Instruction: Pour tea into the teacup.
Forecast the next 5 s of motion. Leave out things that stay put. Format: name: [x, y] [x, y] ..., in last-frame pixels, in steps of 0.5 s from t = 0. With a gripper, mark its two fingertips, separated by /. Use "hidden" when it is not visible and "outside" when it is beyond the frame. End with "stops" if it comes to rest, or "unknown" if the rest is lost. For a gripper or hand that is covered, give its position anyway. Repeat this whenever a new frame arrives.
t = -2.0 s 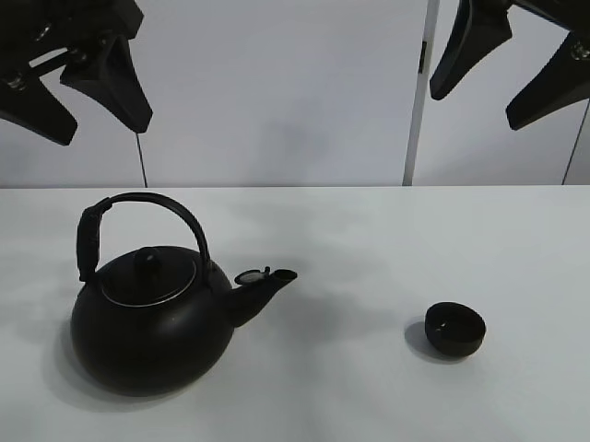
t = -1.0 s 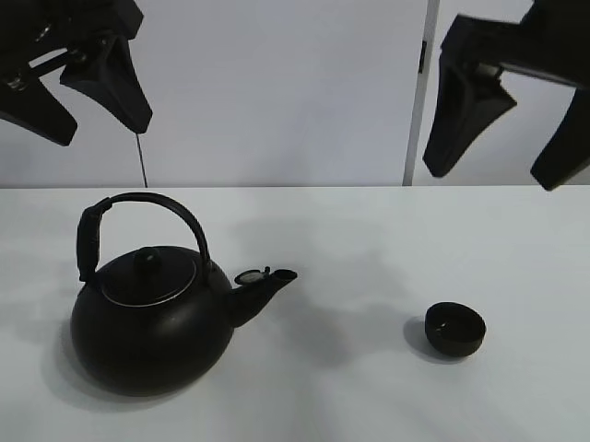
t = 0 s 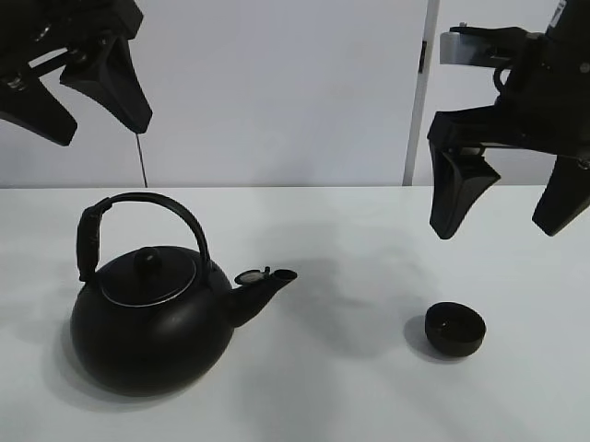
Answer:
small black teacup: [454, 330] [454, 330] [454, 330] [454, 330] [455, 330] [458, 332] [461, 334] [445, 328] [395, 310] [353, 306] [351, 319]
right gripper: [443, 237]/[546, 232] [442, 262]/[545, 253] [441, 288]/[545, 274] [429, 313]/[531, 298] [418, 334]/[514, 321] [426, 338]/[508, 327] [434, 343]/[502, 333] [421, 339]/[479, 330] [368, 320]/[427, 312] [326, 318]/[385, 309] [325, 331]/[383, 322]

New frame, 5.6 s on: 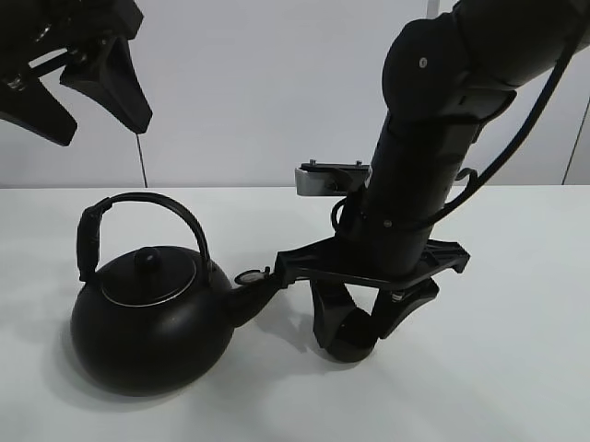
left gripper: [69, 140]/[144, 129] [69, 140]/[144, 129] [69, 140]/[144, 129] [69, 140]/[144, 129] [69, 140]/[144, 129] [69, 140]/[144, 129] [72, 134]/[146, 123] [79, 109]/[151, 100] [75, 44]/[112, 34] [48, 72]/[33, 60] [63, 151]/[18, 136]
right gripper: [324, 346]/[381, 337] [315, 335]/[390, 324] [347, 283]/[427, 276] [462, 198]/[539, 202] [537, 157]/[588, 172] [523, 142]/[588, 164] [504, 133]/[588, 156] [499, 129]/[588, 152] [497, 125]/[586, 150] stops

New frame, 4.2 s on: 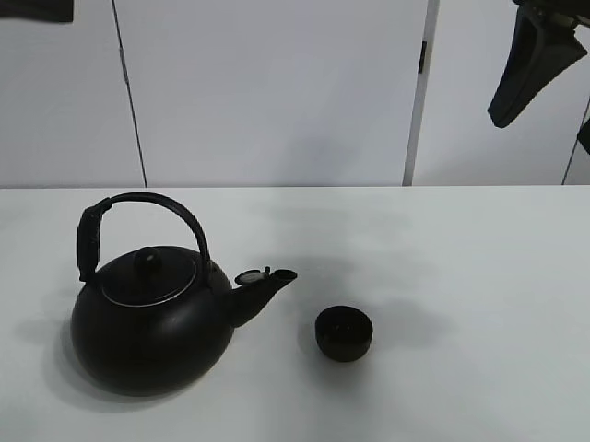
black teapot: [161, 307] [161, 307] [161, 307] [161, 307] [161, 307] [160, 306] [159, 305] [169, 294] [200, 251] [232, 212] [241, 212]
left gripper: [71, 11]/[88, 0] [36, 111]/[1, 99] [81, 177]/[29, 161] [115, 232]/[54, 215] [132, 242]/[77, 229] [133, 224]/[96, 214] [120, 226]/[104, 219] [125, 215]/[109, 208] [165, 163]/[150, 157] [206, 114]/[191, 108] [219, 115]/[206, 108]
right gripper: [497, 124]/[585, 149] [497, 124]/[585, 149] [497, 124]/[585, 149] [496, 124]/[584, 148] [495, 121]/[582, 146] [494, 118]/[580, 143] [494, 118]/[580, 143] [494, 117]/[580, 142] [493, 115]/[578, 140] stops

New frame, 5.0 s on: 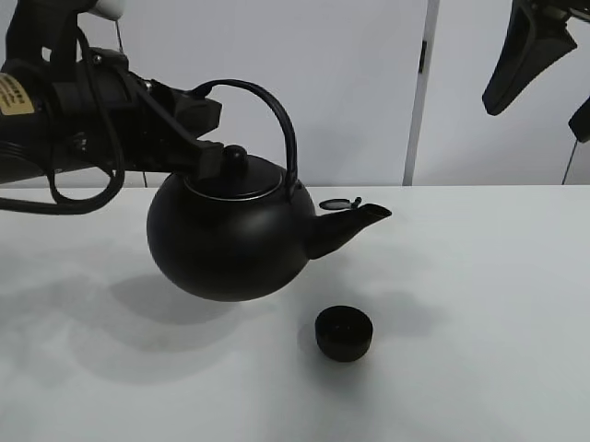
black teapot: [241, 212] [240, 251] [238, 243] [244, 249] [232, 255] [211, 264] [202, 267] [200, 264] [206, 260] [213, 255] [216, 253]
left gripper: [219, 115]/[206, 108] [217, 163]/[205, 154] [218, 154]/[206, 146] [228, 156]/[215, 149] [216, 162]/[204, 155] [194, 172]/[182, 164] [185, 174]/[173, 166] [176, 178]/[164, 170] [186, 172]/[173, 164] [196, 165]/[183, 157] [202, 162]/[189, 153]
right gripper: [491, 112]/[576, 137] [490, 111]/[575, 136] [489, 108]/[573, 134] [489, 108]/[573, 134] [489, 108]/[573, 134] [489, 108]/[573, 134] [488, 107]/[573, 134] [488, 107]/[572, 134] [487, 105]/[572, 131] stops

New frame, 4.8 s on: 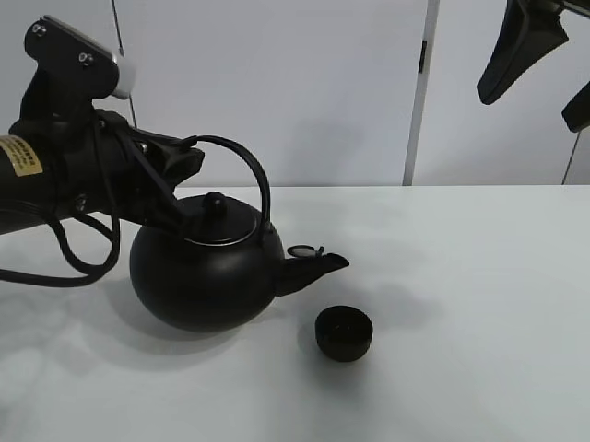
black teapot: [217, 252] [214, 253] [211, 255] [209, 256] [207, 257] [205, 258] [218, 253] [217, 274] [198, 291] [177, 294] [156, 298]
left gripper: [202, 161]/[189, 153] [203, 162]/[190, 154] [203, 163]/[191, 155] [204, 165]/[192, 156] [205, 166]/[194, 157] [206, 168]/[195, 158] [206, 162]/[194, 154] [189, 183]/[176, 176] [163, 201]/[149, 195] [139, 208]/[124, 202] [116, 215]/[100, 208]

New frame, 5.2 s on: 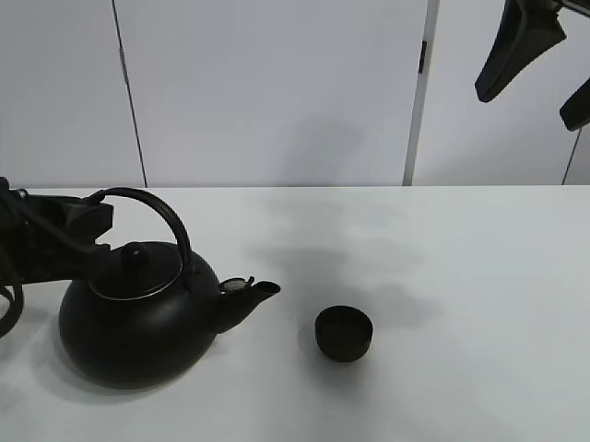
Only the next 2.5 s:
left gripper: [112, 216]/[96, 209] [97, 257]/[50, 243] [71, 123]/[23, 115] [42, 34]/[87, 19] [73, 91]/[153, 66] [100, 121]/[185, 89]

